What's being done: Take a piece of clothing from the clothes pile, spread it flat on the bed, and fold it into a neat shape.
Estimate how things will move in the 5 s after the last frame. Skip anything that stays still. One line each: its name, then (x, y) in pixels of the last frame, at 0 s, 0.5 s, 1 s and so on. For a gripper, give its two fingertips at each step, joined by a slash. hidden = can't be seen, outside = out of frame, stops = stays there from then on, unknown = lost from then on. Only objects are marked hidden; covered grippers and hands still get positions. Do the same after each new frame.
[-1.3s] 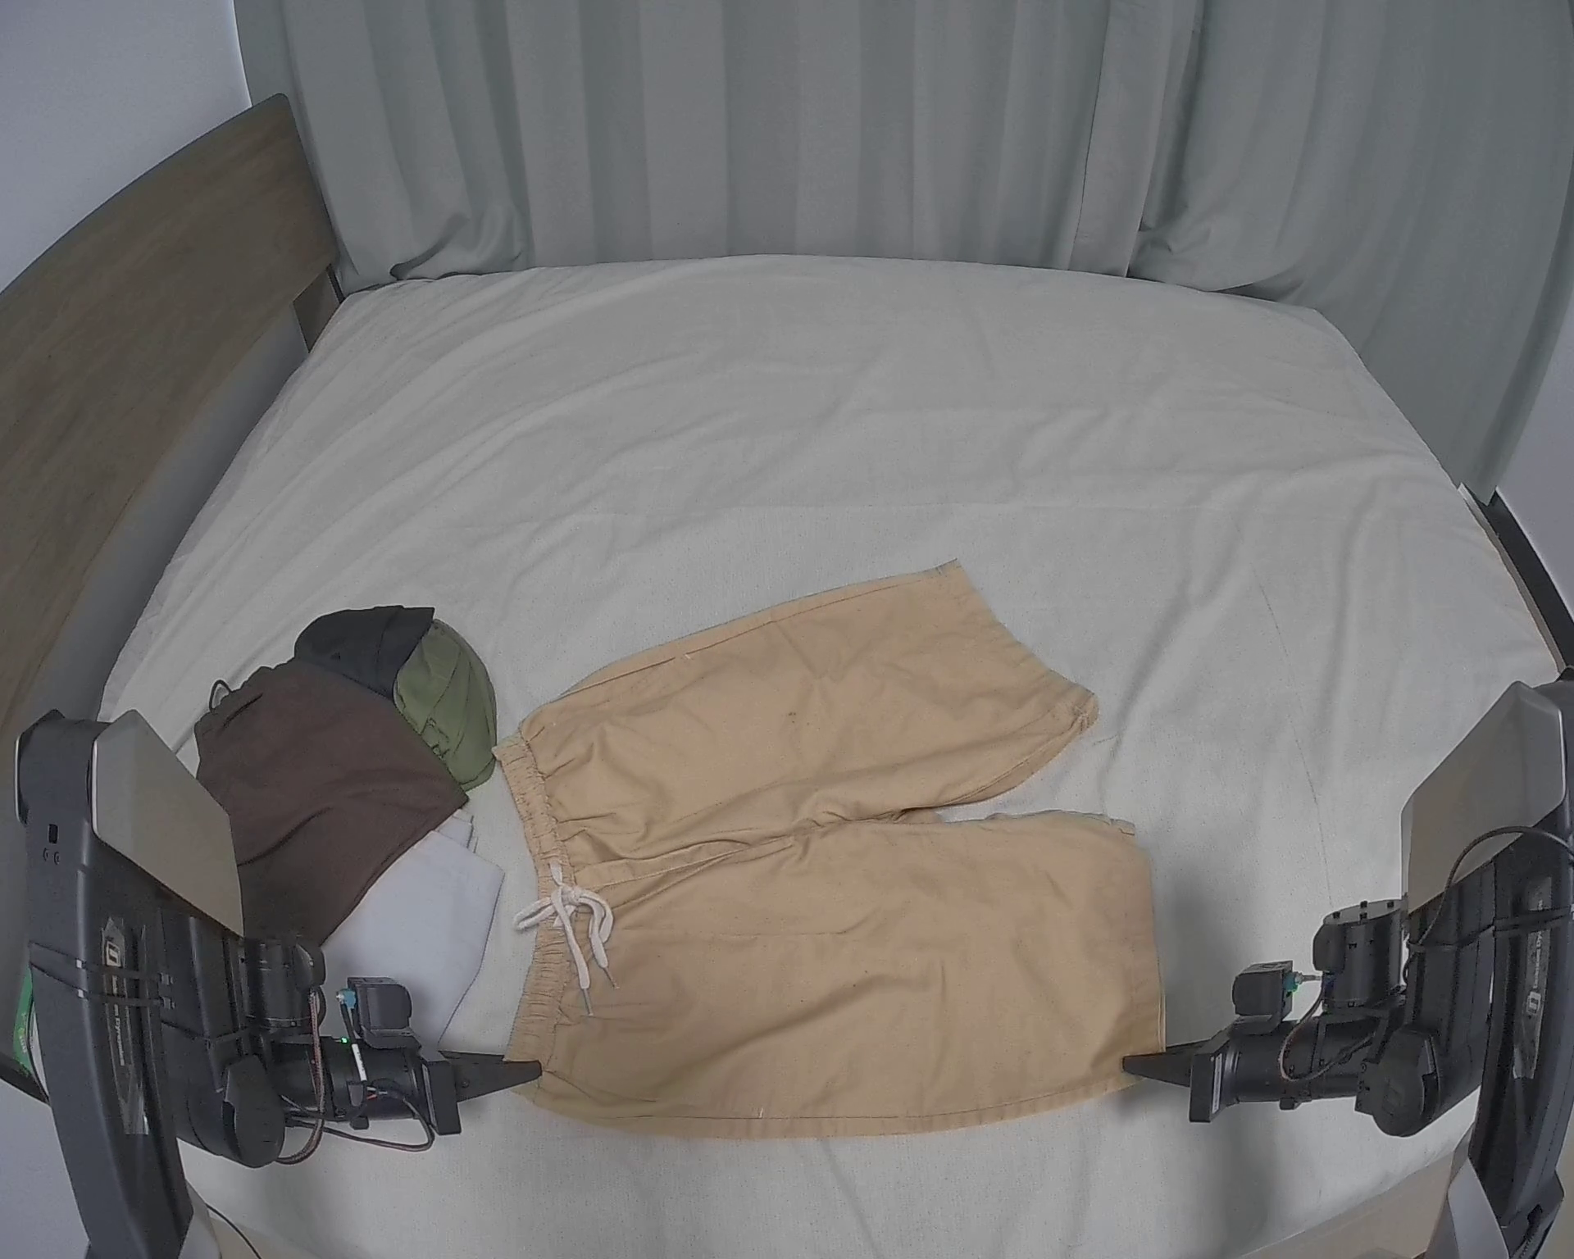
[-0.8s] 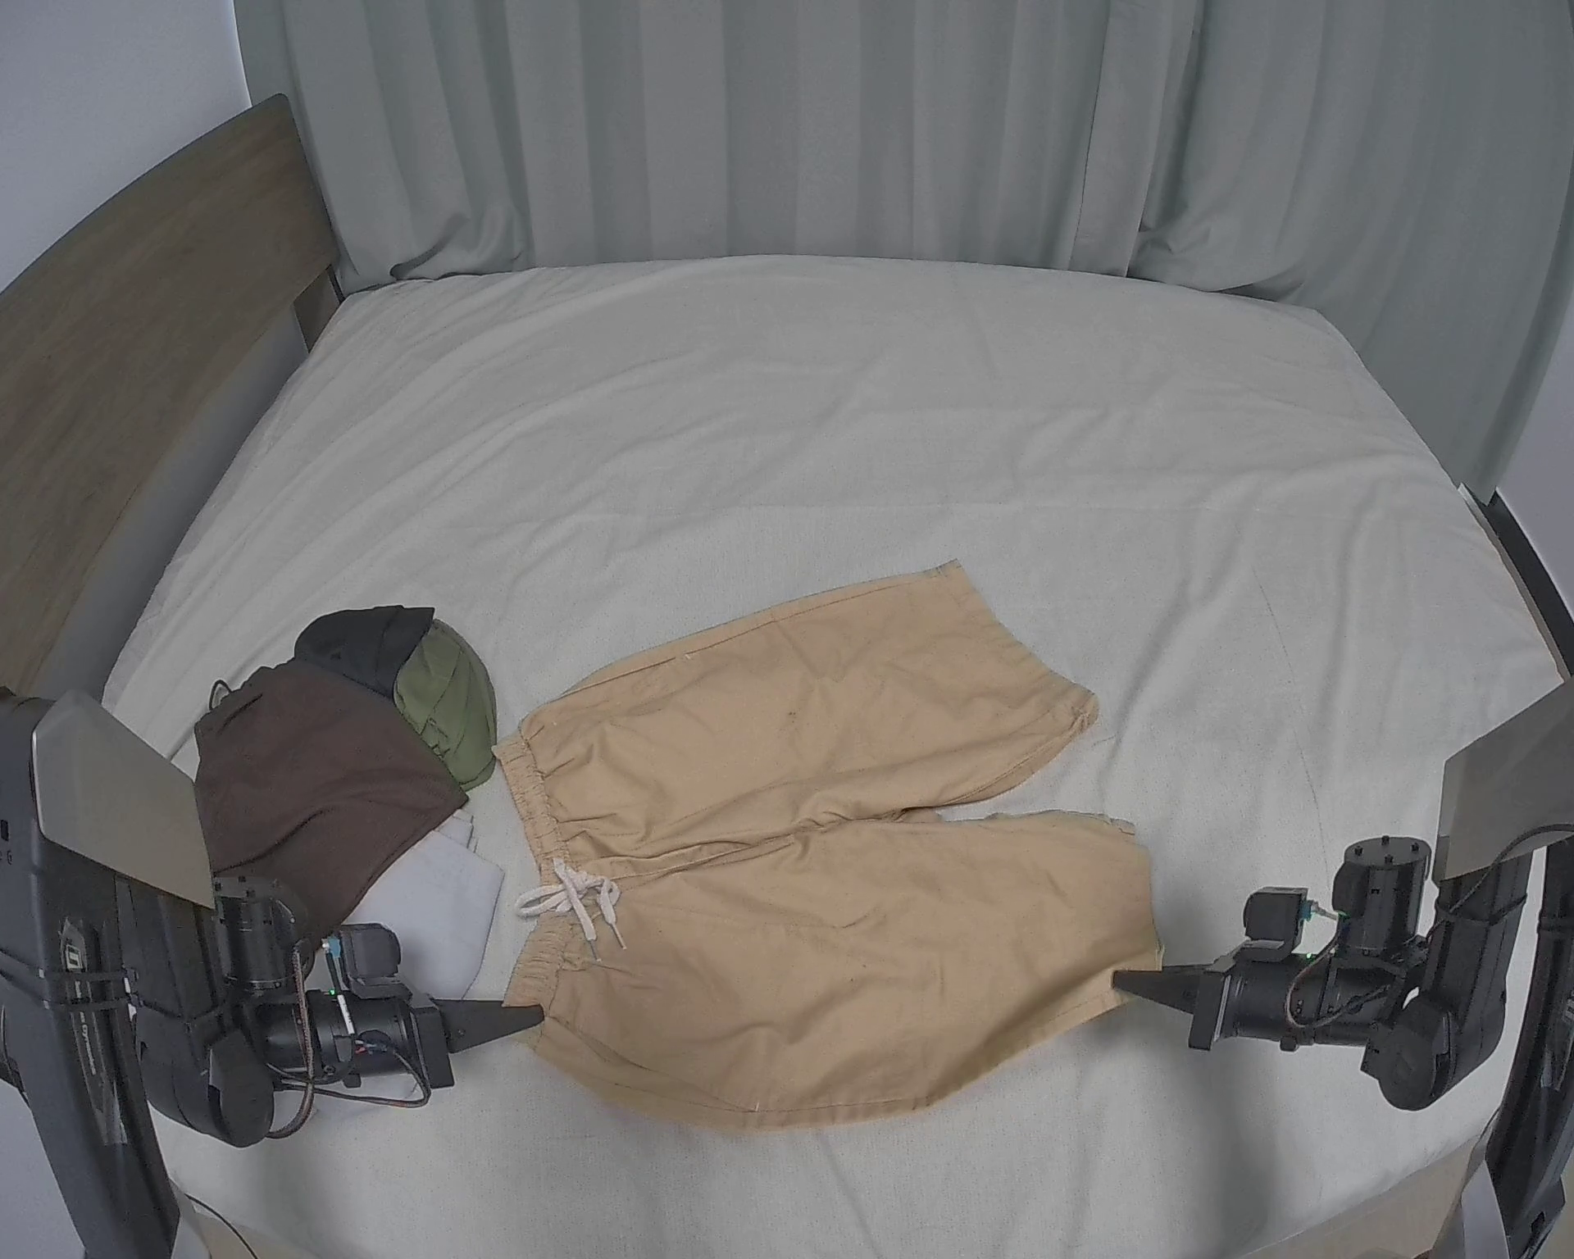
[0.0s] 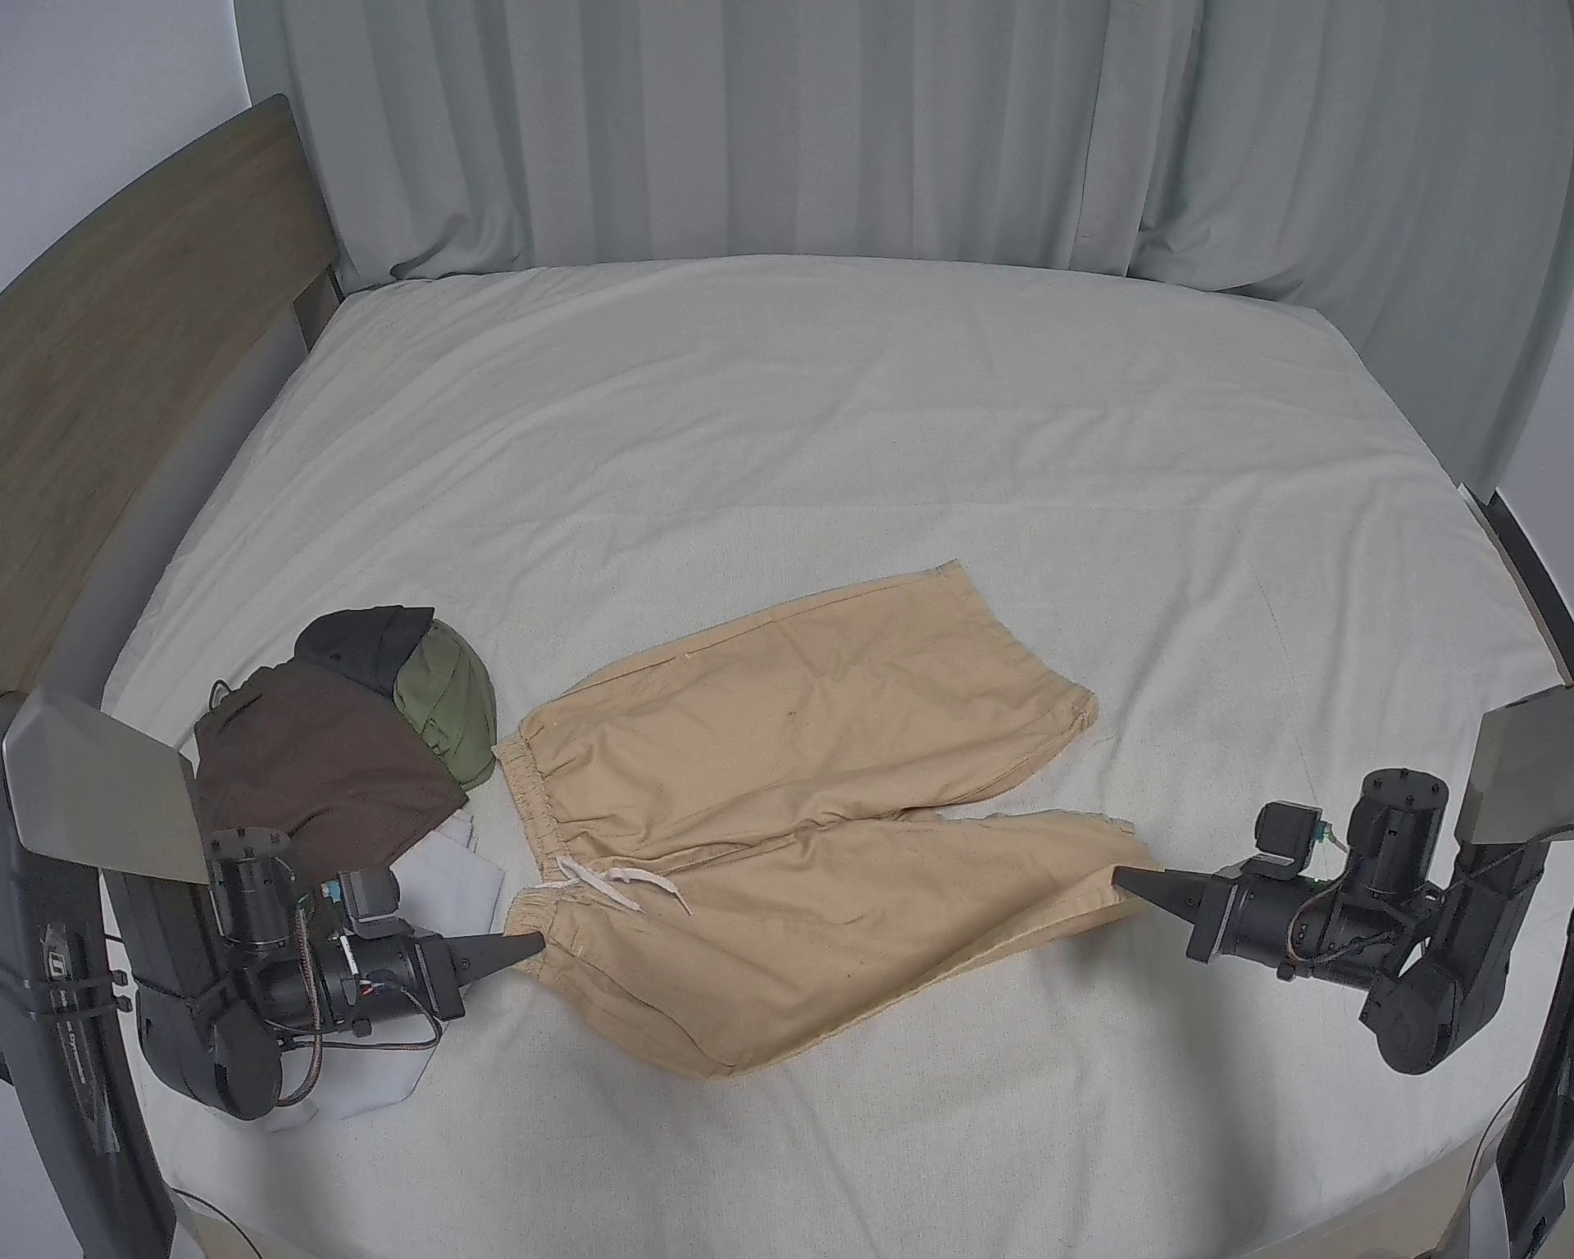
khaki shorts: (797, 811) (798, 802) (798, 792) (799, 782) (801, 778) (803, 775) (804, 771) (809, 761) (815, 751) (816, 743) (814, 735)
robot's left gripper: (535, 942)/(539, 943) (532, 931)/(536, 932) (529, 921)/(533, 922) (526, 912)/(530, 913) (525, 905)/(529, 905) (519, 892)/(523, 892) (514, 883)/(518, 883) (509, 867)/(513, 866) (498, 853)/(502, 853) (494, 841)/(498, 841) (478, 810)/(482, 808)
robot's right gripper: (1119, 870)/(1122, 869) (1113, 826)/(1117, 826) (1115, 802)/(1119, 801) (1116, 778)/(1119, 778) (1113, 760)/(1116, 760) (1107, 750)/(1110, 749) (1104, 736)/(1108, 736) (1106, 703)/(1110, 703) (1099, 665)/(1103, 664) (1082, 604)/(1086, 604) (1060, 581)/(1063, 581)

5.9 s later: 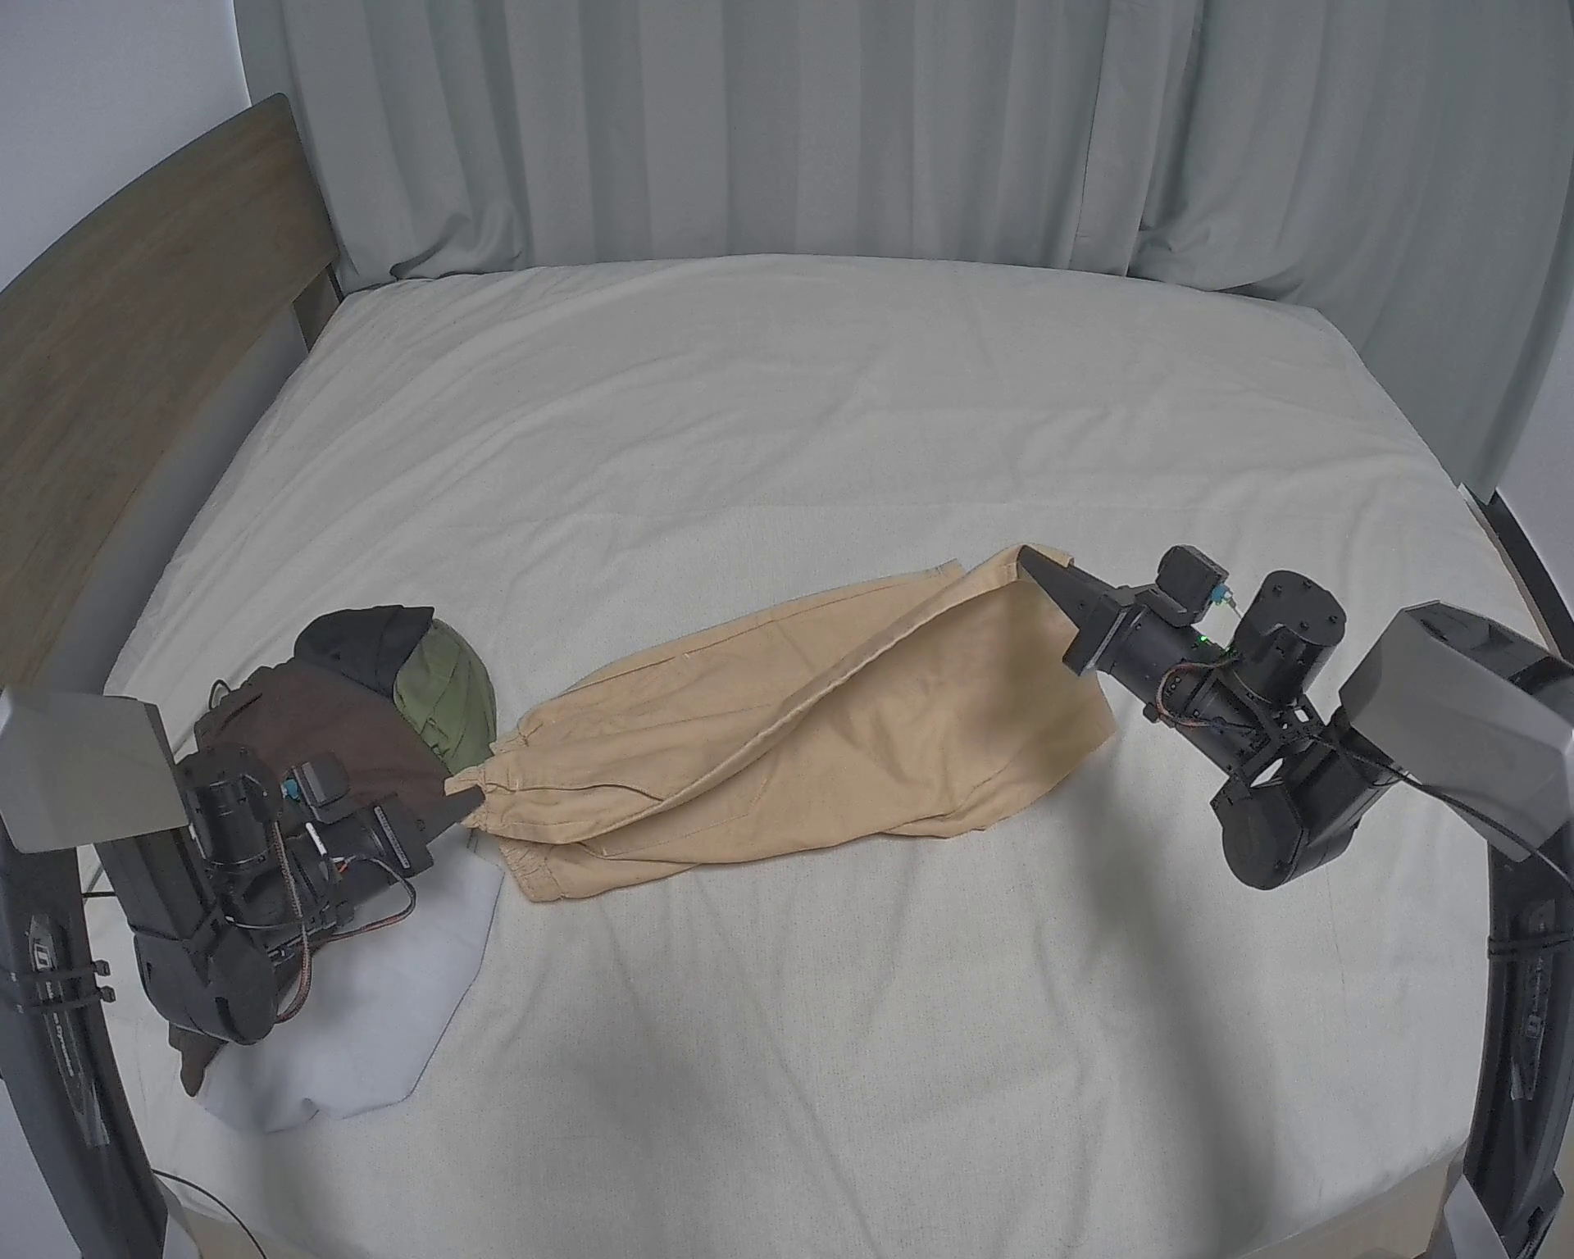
robot's left gripper: (475, 798)/(479, 796) (479, 797)/(483, 795) (482, 796)/(486, 793) (495, 801)/(499, 798) (499, 793)/(503, 791) (500, 791)/(505, 787) (472, 784)/(510, 727) (462, 766)/(499, 707) (451, 723)/(485, 660) (447, 698)/(480, 633) (430, 635)/(455, 571)
robot's right gripper: (1026, 550)/(1030, 550) (1004, 560)/(1008, 560) (1002, 558)/(1005, 558) (997, 563)/(1001, 563) (999, 558)/(1002, 558) (997, 556)/(1001, 556) (962, 556)/(1027, 553) (958, 582)/(1025, 575) (945, 610)/(1012, 599) (933, 622)/(1002, 609) (931, 649)/(1002, 638)

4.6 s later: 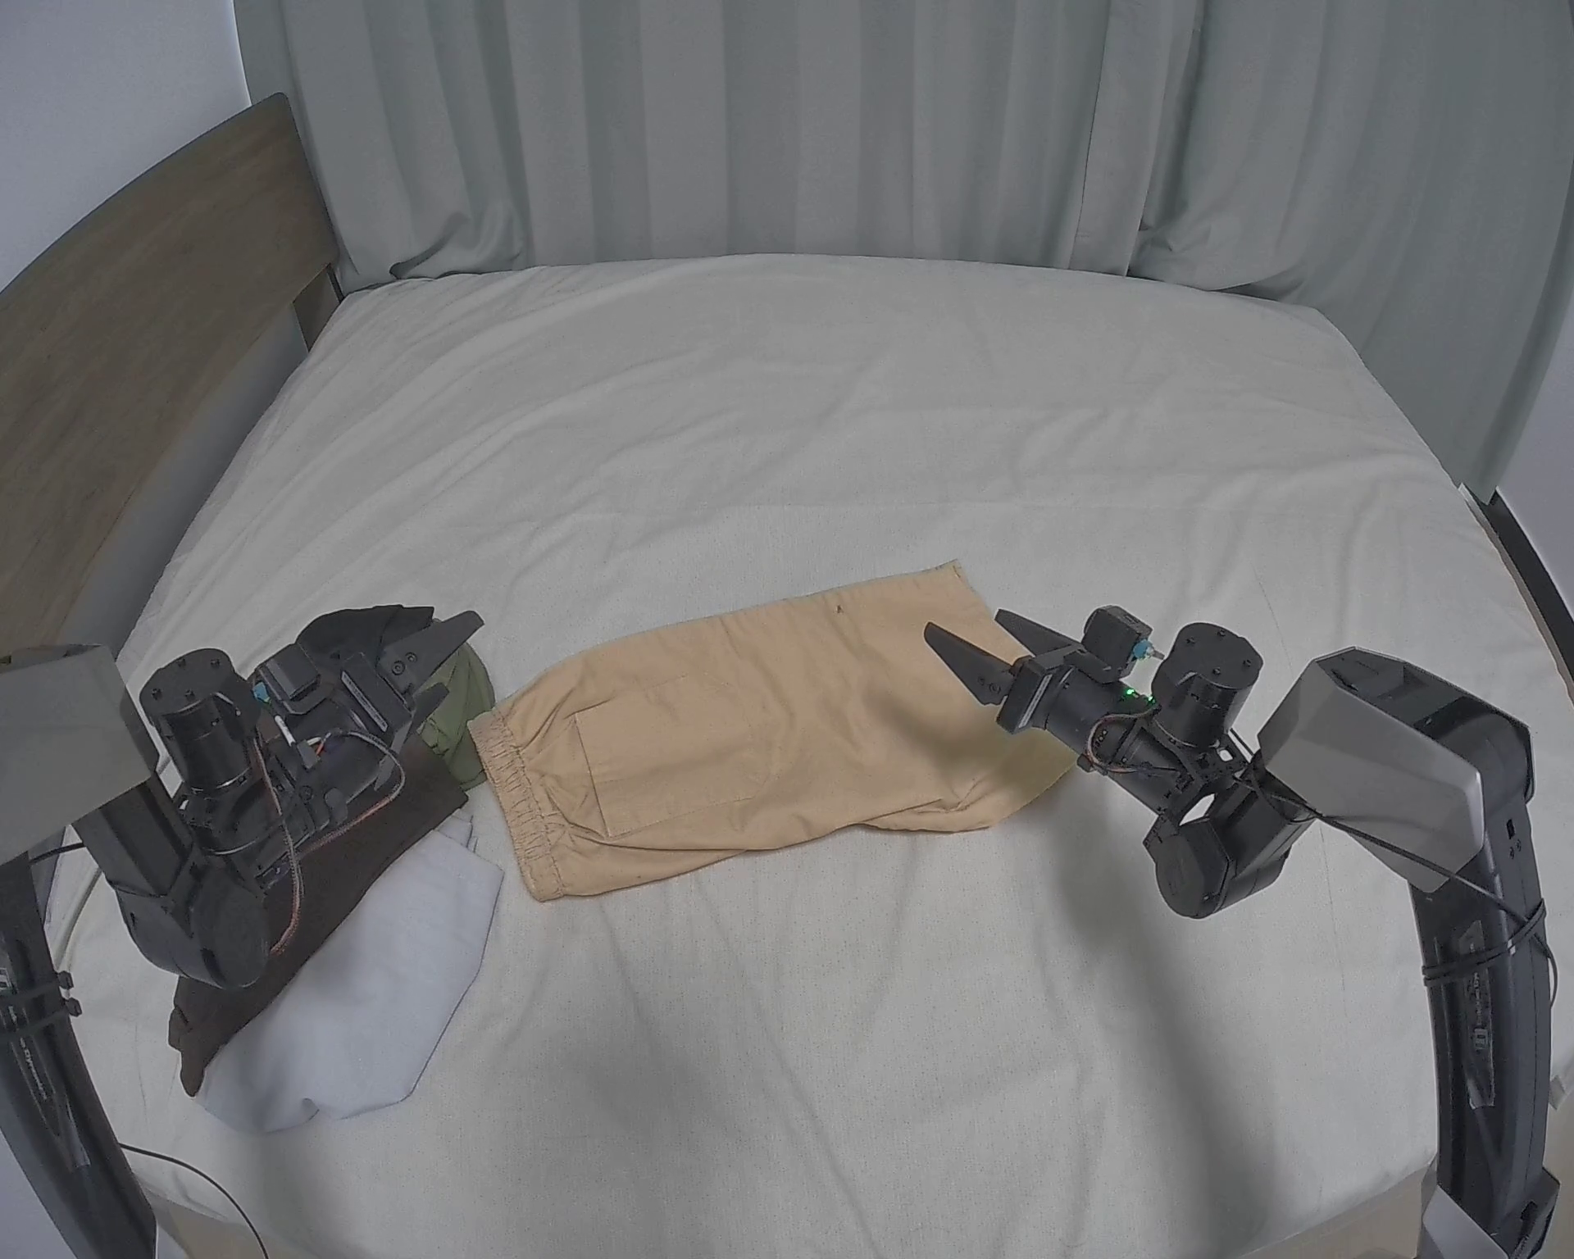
robot's left gripper: (445, 690)/(478, 625) (423, 619)/(444, 555) (404, 584)/(450, 570) (400, 604)/(474, 660) (439, 673)/(514, 783) (448, 693)/(522, 798) (450, 700)/(524, 802) (451, 701)/(524, 803) (451, 703)/(525, 803) (457, 712)/(531, 811) (465, 722)/(537, 819)
robot's right gripper: (932, 626)/(1000, 613) (930, 656)/(1001, 644) (922, 712)/(994, 698) (910, 754)/(983, 740) (916, 796)/(989, 786) (911, 843)/(983, 832) (901, 838)/(974, 836) (860, 795)/(929, 816) (842, 777)/(910, 804) (876, 790)/(882, 793) (882, 804)/(889, 807)

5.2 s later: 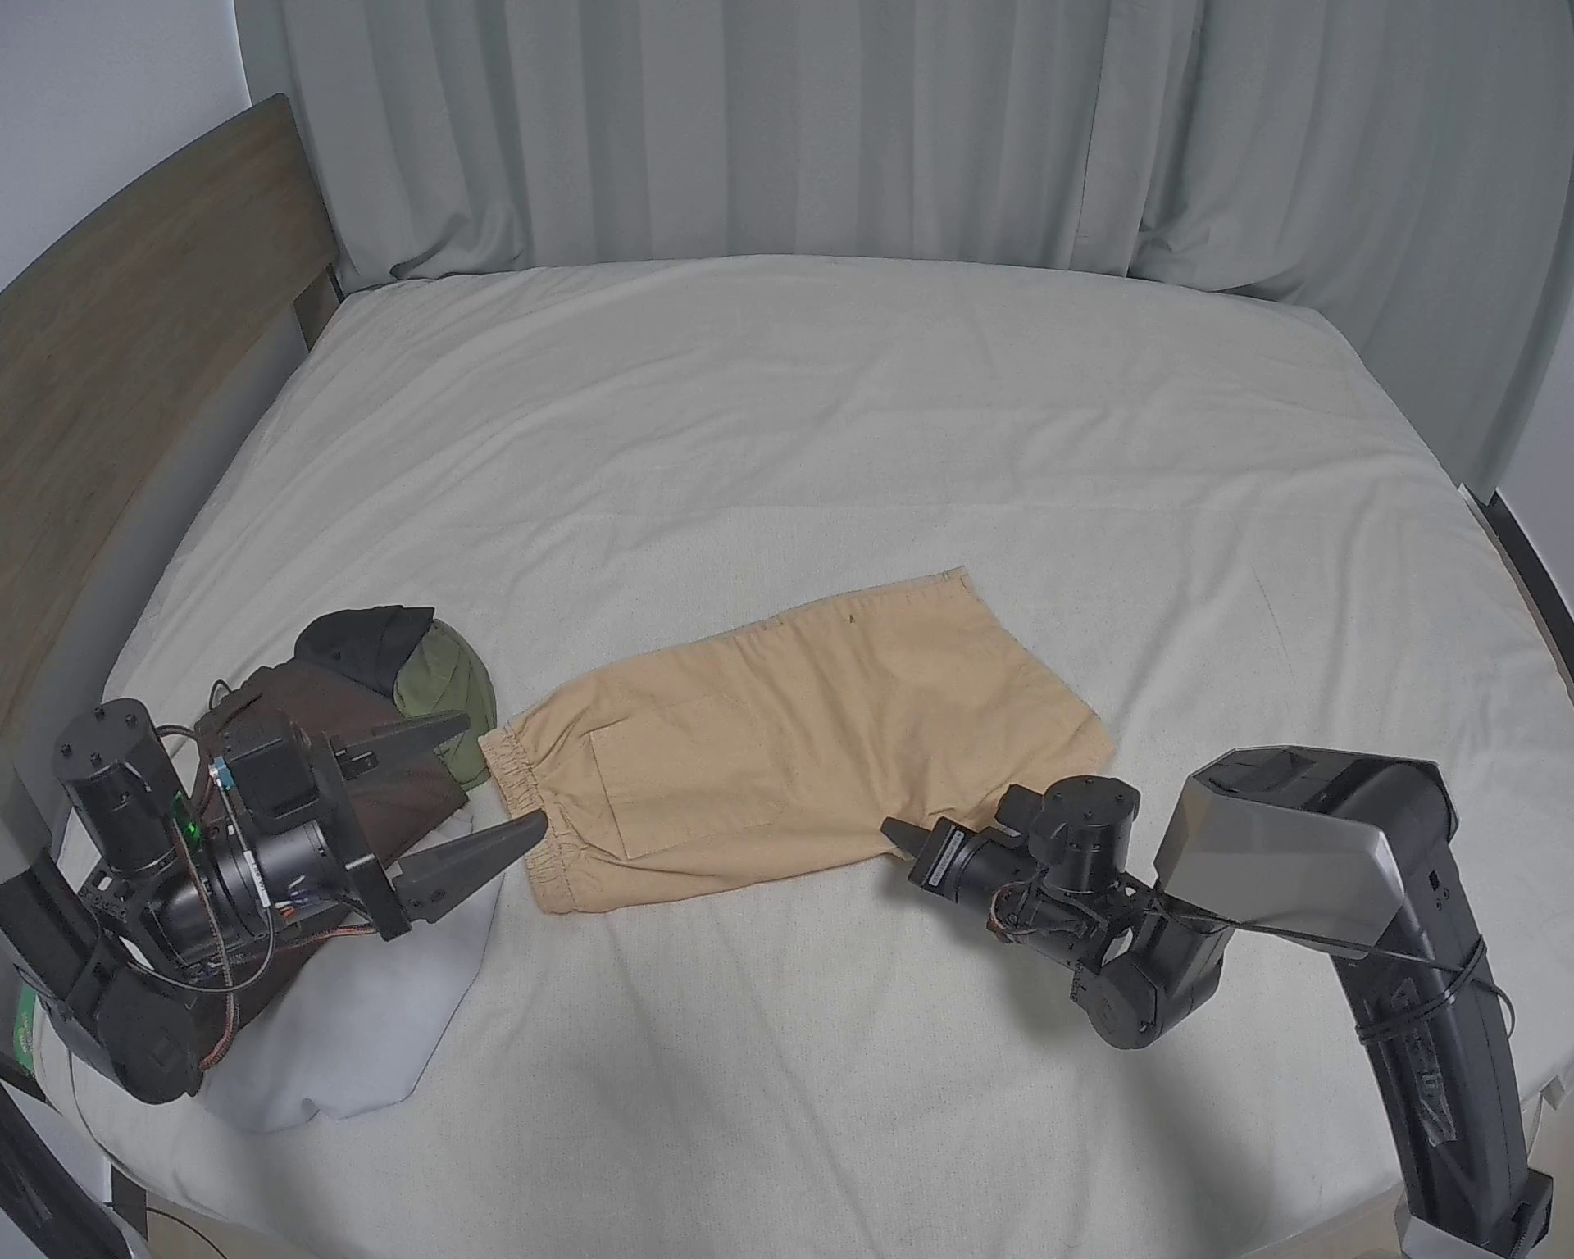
khaki shorts: (802, 748) (814, 765) (834, 799) (857, 845) (871, 875) stops
robot's left gripper: (466, 724)/(539, 821) (467, 724)/(539, 818) (468, 726)/(540, 820) (469, 730)/(541, 826) (469, 731)/(542, 827) (470, 731)/(541, 826) (473, 732)/(544, 824) (488, 739)/(556, 828) (495, 749)/(563, 836) (505, 784)/(568, 851) (534, 850)/(596, 893)
robot's right gripper: (890, 819)/(896, 822) (906, 835)/(913, 838) (928, 880)/(934, 883) (952, 949)/(960, 951) (952, 979)/(960, 980) (923, 1023)/(1008, 1027) (948, 937)/(1021, 929) (995, 745)/(1059, 737) (1037, 687)/(1093, 686) (1006, 716)/(1064, 709) (1006, 722)/(1065, 716)

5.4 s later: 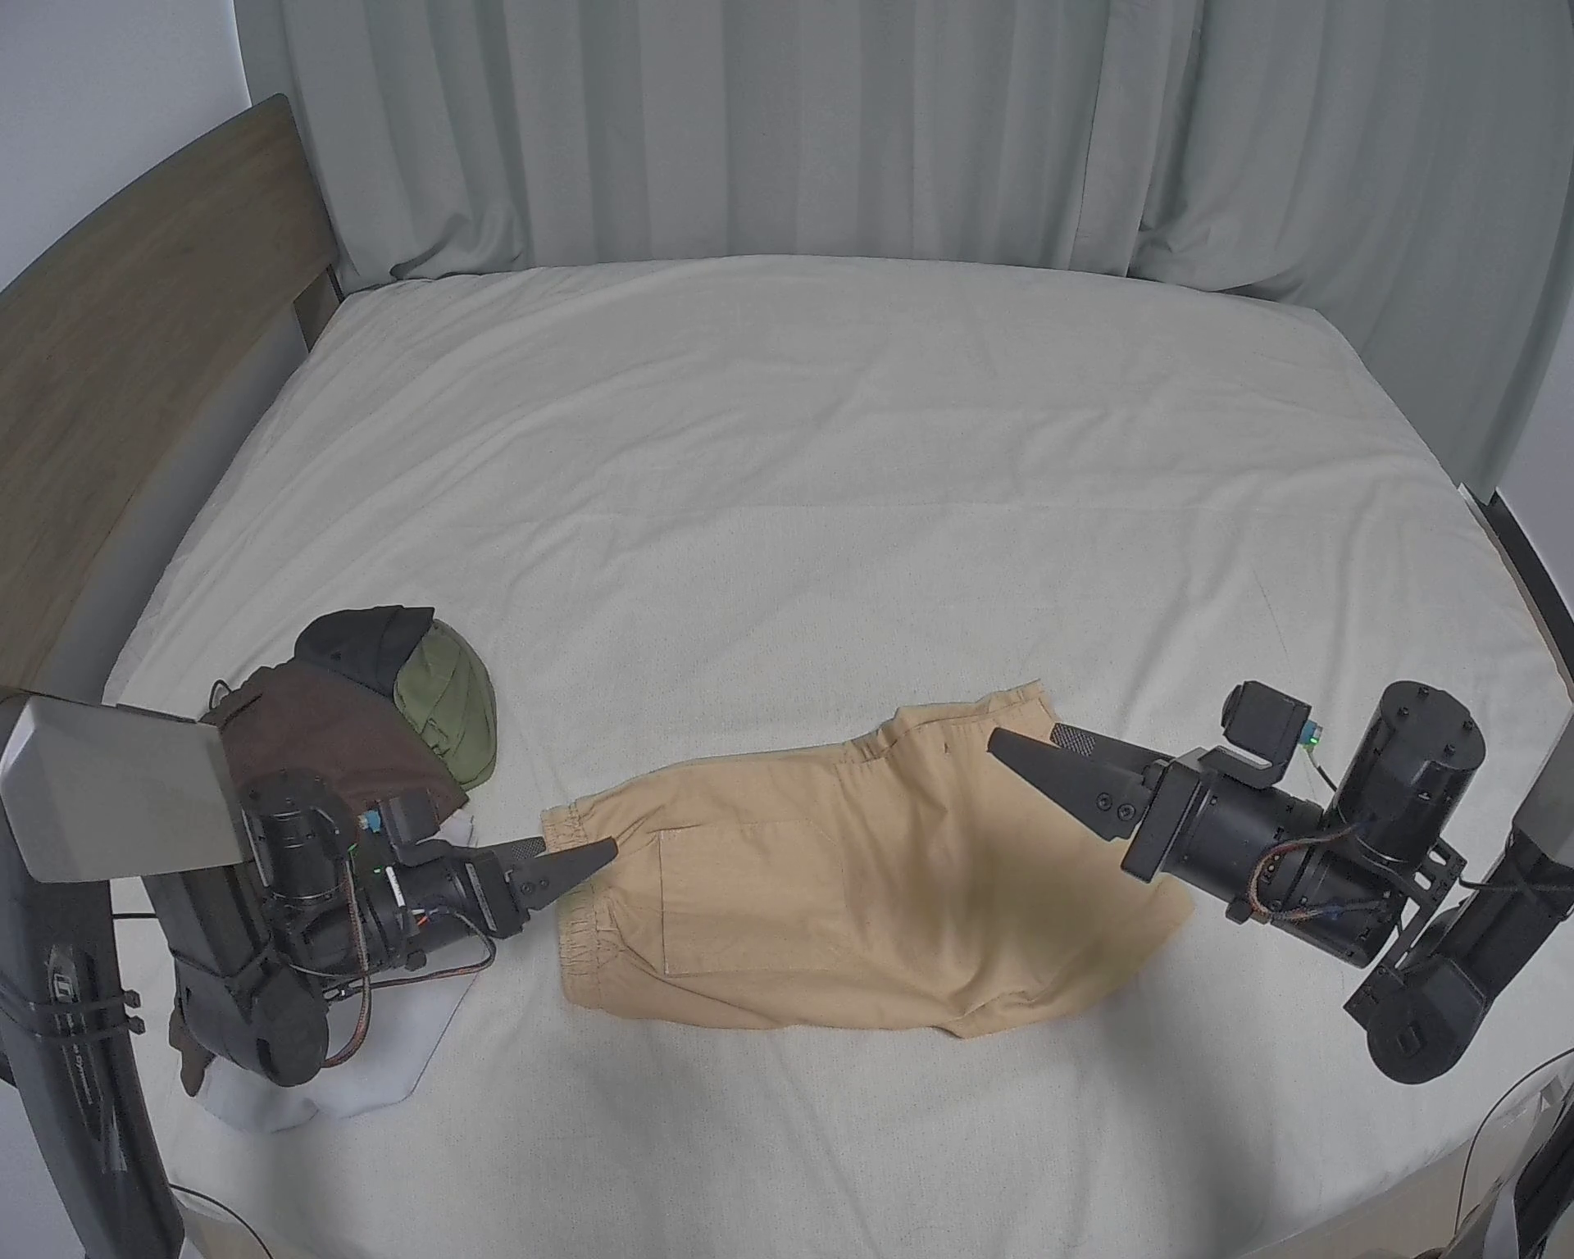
khaki shorts: (871, 878) (871, 878) (871, 878) (871, 878) (871, 878) (871, 878) (871, 878) (869, 878) (855, 875) (839, 872) (822, 869)
robot's left gripper: (545, 845)/(613, 849) (557, 829)/(627, 820) (554, 839)/(623, 826) (534, 859)/(602, 843) (552, 901)/(619, 887) (598, 944)/(668, 935) (598, 945)/(668, 934) (621, 938)/(632, 936) (618, 918)/(626, 917) (572, 892)/(579, 890) (541, 885)/(548, 883)
robot's right gripper: (997, 734)/(1058, 727) (993, 739)/(1053, 731) (990, 743)/(1051, 735) (988, 758)/(1050, 749) (988, 764)/(1050, 755) (984, 770)/(1046, 759) (983, 773)/(1045, 761) (983, 772)/(1046, 761) (982, 778)/(1045, 768) (982, 786)/(1046, 776) (993, 792)/(1060, 783)

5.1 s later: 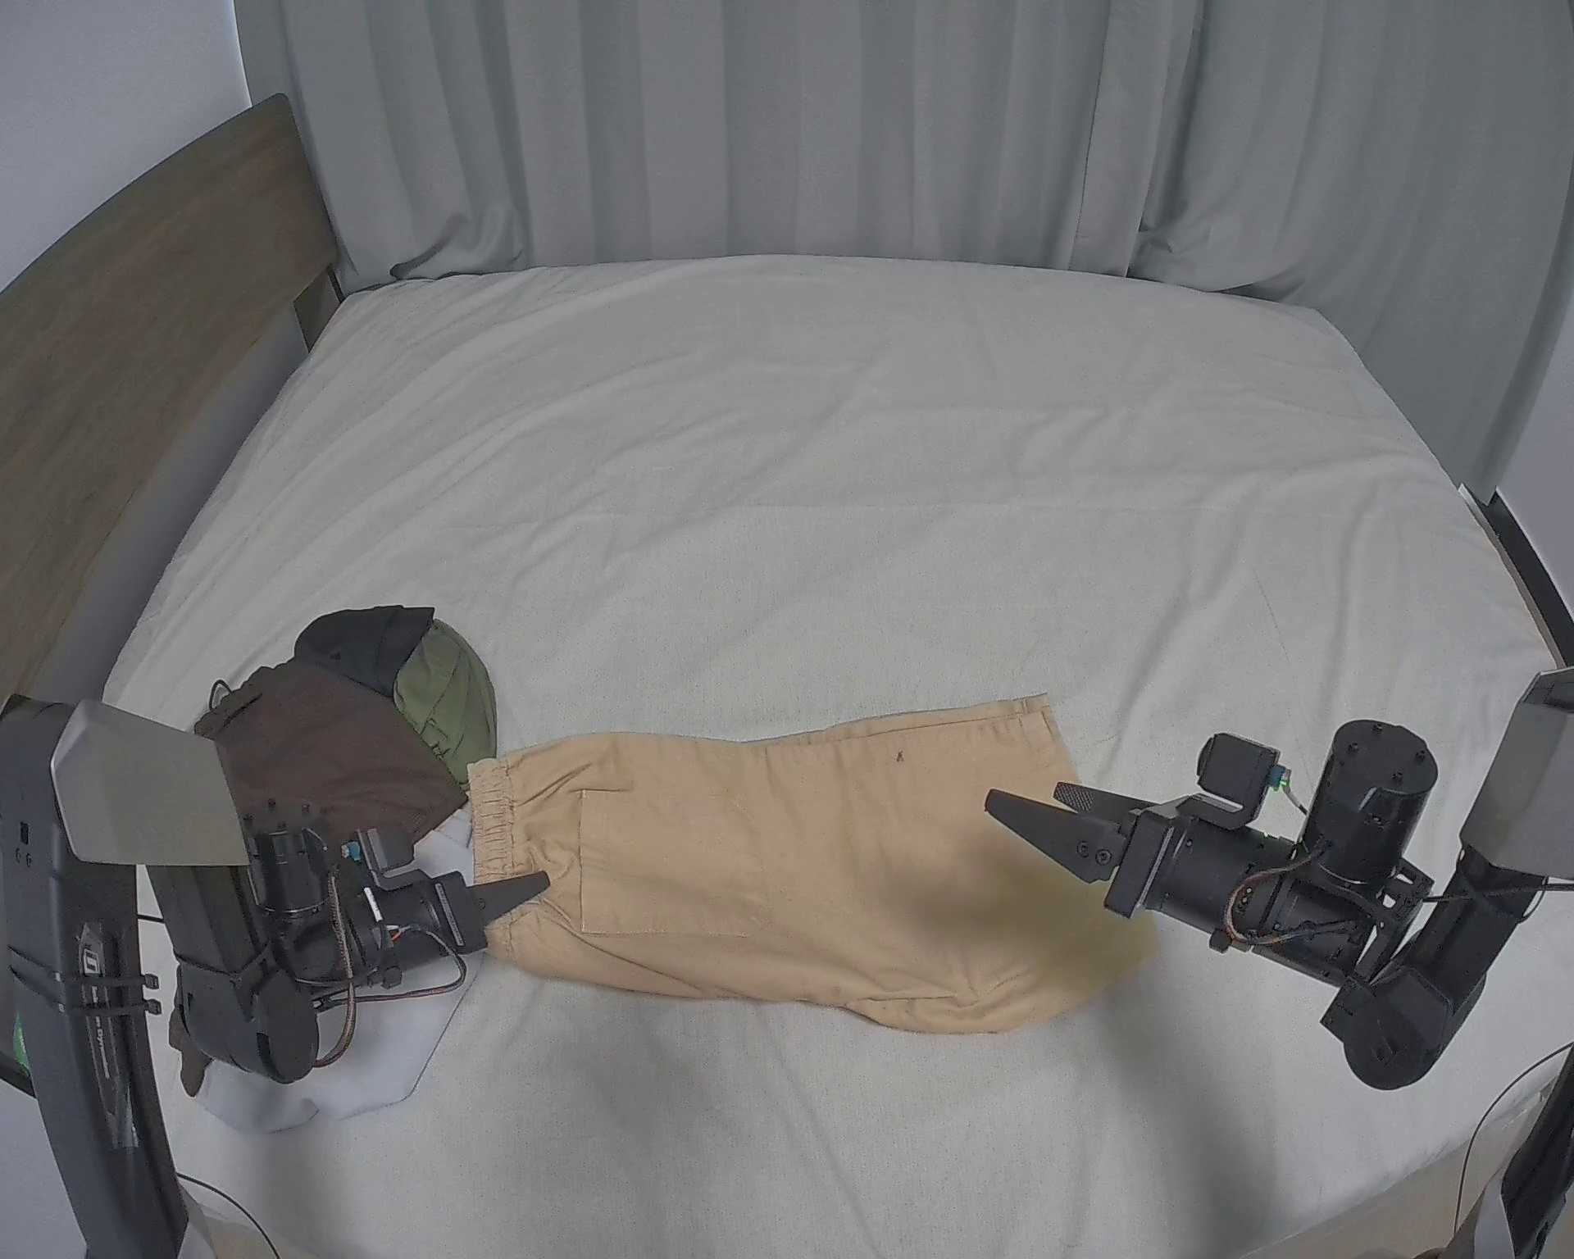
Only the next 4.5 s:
khaki shorts: (819, 868) (815, 868) (796, 870) (778, 873) (768, 874) (771, 873) (774, 874) (780, 875) (784, 875) (807, 866)
robot's left gripper: (538, 882)/(545, 881) (534, 878)/(541, 877) (506, 863)/(512, 862) (476, 852)/(480, 851) (488, 844)/(493, 843) (501, 842)/(505, 841) (512, 846)/(518, 845) (537, 843)/(544, 843) (557, 847)/(563, 847) (623, 829)/(629, 828)

